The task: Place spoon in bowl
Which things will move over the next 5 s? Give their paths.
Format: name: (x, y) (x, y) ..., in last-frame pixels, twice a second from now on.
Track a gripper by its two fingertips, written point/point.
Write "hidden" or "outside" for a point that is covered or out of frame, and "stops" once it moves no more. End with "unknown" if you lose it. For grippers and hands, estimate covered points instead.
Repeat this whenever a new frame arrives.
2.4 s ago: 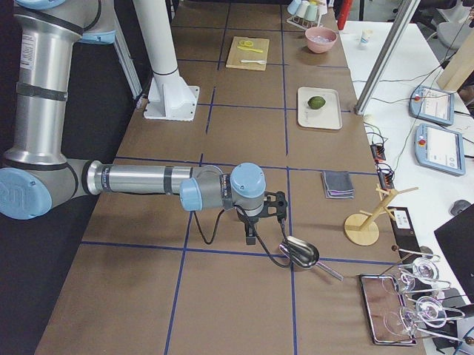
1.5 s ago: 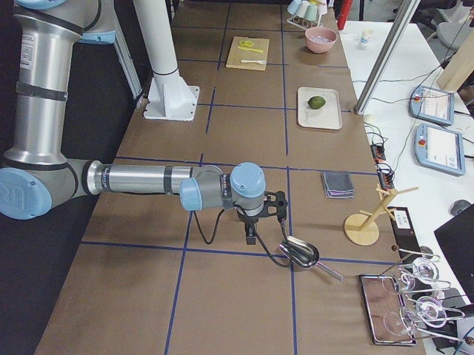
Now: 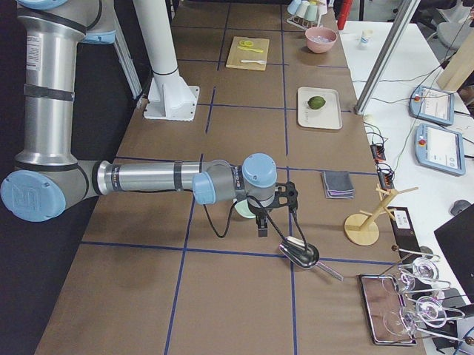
light green bowl: (249, 207) (249, 207) (249, 207) (250, 200) (252, 190) (254, 174) (255, 139) (256, 104) (254, 96) stops
robot's right gripper: (260, 206)/(263, 231) (258, 200)/(259, 223) (252, 203)/(251, 224) (249, 207)/(249, 227) (249, 215)/(249, 218) (256, 181)/(256, 182) (267, 128)/(266, 129) (255, 104)/(255, 104) (251, 105)/(251, 105) (250, 106)/(250, 107) (250, 104)/(249, 110)

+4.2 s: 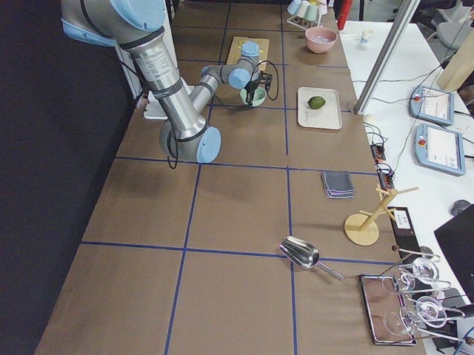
robot's left gripper: outside outside outside outside (261, 7)/(260, 13) (254, 35)/(253, 42) (254, 51)/(254, 58) (251, 56)/(251, 64) stops
robot's right gripper: (251, 105)/(251, 106) (250, 106)/(250, 107) (251, 100)/(249, 109) (259, 91)/(257, 104) (265, 97)/(266, 110) (273, 126)/(277, 142) (272, 164)/(278, 185) (266, 182)/(271, 204) (264, 185)/(269, 207) stops

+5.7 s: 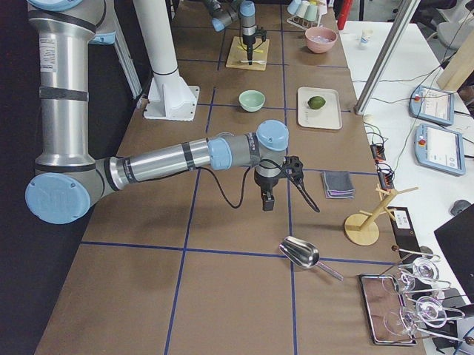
white spoon: (254, 61) (254, 61) (254, 61) (252, 65) (247, 74) (241, 83) (239, 90) (241, 93) (243, 97) stops
robot's left gripper: (250, 60)/(250, 65) (250, 61)/(250, 65) (251, 62)/(251, 63) (251, 60)/(251, 61) (252, 59)/(252, 60) (236, 76)/(237, 78) (237, 92)/(238, 94) (243, 92)/(244, 93) (242, 93)/(243, 94) (241, 90)/(243, 95) (243, 82)/(247, 90)

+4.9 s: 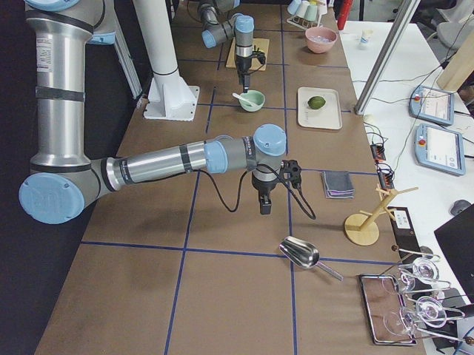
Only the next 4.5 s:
robot's left gripper: (241, 85)/(245, 93) (258, 57)/(258, 65) (271, 28)/(269, 36) (273, 5)/(270, 12) outside outside stops
robot's right gripper: (260, 189)/(263, 212) (258, 201)/(261, 226) (259, 217)/(261, 244) (258, 220)/(259, 247) (258, 222)/(259, 249) stops

